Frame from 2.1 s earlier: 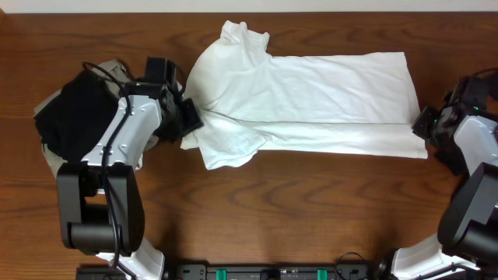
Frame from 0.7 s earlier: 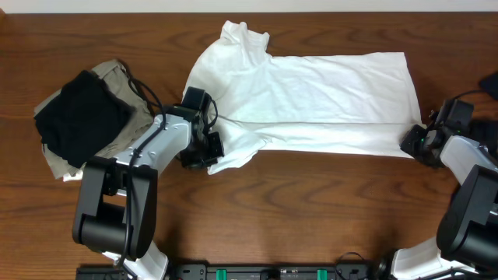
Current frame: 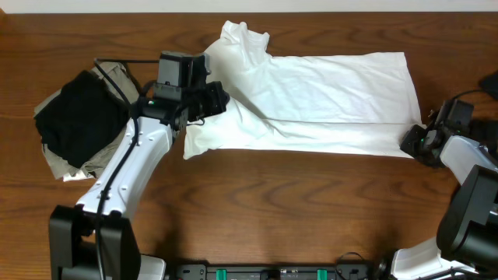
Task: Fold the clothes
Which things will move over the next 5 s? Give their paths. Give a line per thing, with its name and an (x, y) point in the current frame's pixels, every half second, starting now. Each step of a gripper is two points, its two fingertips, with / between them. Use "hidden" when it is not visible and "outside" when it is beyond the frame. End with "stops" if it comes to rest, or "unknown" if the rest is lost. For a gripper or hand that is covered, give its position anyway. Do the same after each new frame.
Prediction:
white t-shirt: (294, 103) (294, 103) (294, 103) (294, 103) (294, 103) (294, 103) (294, 103) (289, 104) (282, 110) (288, 121) (294, 131)
robot's left gripper: (227, 96)/(229, 96) (227, 89)/(229, 89) (219, 125)/(225, 123) (199, 155)/(207, 154) (178, 149)/(196, 143) (181, 148)/(199, 142) (188, 145)/(197, 143) (163, 136)/(164, 136) (165, 157)/(166, 157) (168, 173)/(168, 173) (167, 174)/(177, 171)
robot's right gripper: (405, 144)/(415, 150) (405, 144)/(415, 151) (405, 145)/(415, 151) (404, 146)/(414, 152) (404, 146)/(415, 153) (404, 145)/(415, 152) (405, 146)/(414, 152) (403, 146)/(413, 152) (401, 146)/(411, 152) (410, 162)/(419, 169) (419, 168)/(428, 177)

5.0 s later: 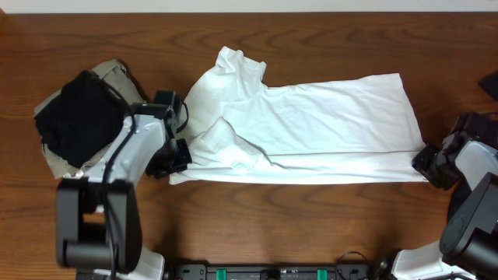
robot's left gripper: (167, 174)/(177, 171) (150, 135)/(178, 126) (167, 82)/(196, 77) (192, 59)/(219, 61) (206, 69)/(221, 72) (217, 81)/(218, 81) (213, 66)/(214, 66) stops
robot's right gripper: (419, 168)/(428, 177) (435, 136)/(449, 147) (432, 135)/(449, 147) (428, 141)/(445, 153) (427, 142)/(444, 154) (432, 136)/(444, 144) (400, 95)/(422, 102) (385, 76)/(412, 81) (381, 76)/(399, 79) (393, 80)/(397, 81) (398, 82)/(398, 82)

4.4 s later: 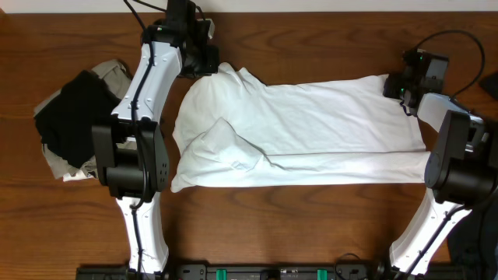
white t-shirt: (296, 132) (296, 136) (297, 140) (297, 144) (299, 149) (301, 153) stops
robot's left gripper: (213, 66)/(214, 66) (213, 66)/(214, 66) (210, 74)/(211, 74) (203, 99)/(204, 99) (200, 123)/(200, 123) (199, 151)/(200, 151) (200, 155)/(201, 154) (206, 157)/(207, 156) (203, 169)/(204, 169) (203, 169)/(204, 169) (197, 180)/(206, 180)
robot's right gripper: (390, 79)/(396, 80) (396, 83)/(396, 83) (413, 77)/(413, 77) (425, 111)/(425, 111) (425, 126)/(425, 126) (428, 139)/(428, 139) (428, 146)/(431, 147) (421, 136)/(422, 137) (405, 138)/(408, 140) (400, 159)/(405, 160) (401, 159)/(405, 161)

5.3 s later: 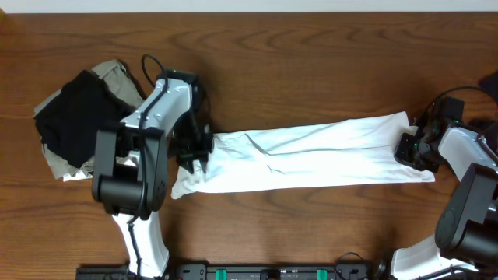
white t-shirt: (302, 157) (302, 157) (302, 157) (302, 157) (302, 157) (321, 154) (329, 154) (316, 156) (306, 156) stops
robot's left gripper: (194, 170)/(204, 169) (202, 135)/(213, 134) (212, 157)/(224, 157) (212, 158)/(224, 158) (212, 158)/(224, 158) (211, 157)/(223, 157) (209, 148)/(222, 147) stops
robot's right gripper: (401, 159)/(405, 161) (400, 158)/(406, 161) (415, 138)/(436, 148) (405, 150)/(426, 162) (411, 153)/(411, 153) (432, 139)/(432, 139) (434, 130)/(434, 130) (363, 131)/(363, 131) (335, 154)/(336, 154) (314, 157)/(327, 152) (332, 129)/(355, 124)

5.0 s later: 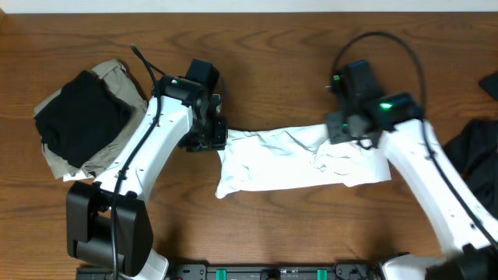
robot's right gripper: (332, 129)/(355, 124) (372, 145)/(389, 147) (362, 151)/(379, 154) (335, 125)/(353, 126) (340, 124)/(360, 126) (337, 149)/(357, 150) (336, 129)/(343, 129) (322, 127)/(333, 127) (308, 134)/(322, 133) (328, 134)/(349, 133) (345, 167)/(365, 169)

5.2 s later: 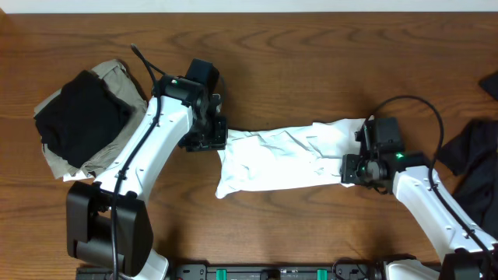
white t-shirt: (305, 156) (304, 156) (298, 154) (296, 153) (296, 153) (296, 153) (296, 153) (296, 153) (290, 155) (261, 150) (258, 149)
robot's left gripper: (208, 147)/(223, 147) (208, 147)/(223, 147) (208, 147)/(223, 147) (208, 147)/(223, 147) (207, 148)/(224, 147) (201, 148)/(230, 147) (197, 144)/(227, 141) (210, 164)/(236, 159) (228, 162)/(229, 162) (182, 141)/(183, 141) (223, 136)/(224, 136)
robot's right gripper: (341, 171)/(360, 173) (317, 173)/(334, 174) (301, 171)/(315, 171) (295, 164)/(311, 163) (287, 159)/(302, 157) (341, 145)/(361, 150) (345, 156)/(365, 162) (345, 156)/(365, 161) (344, 156)/(365, 161) (347, 136)/(370, 143) (349, 142)/(372, 149)

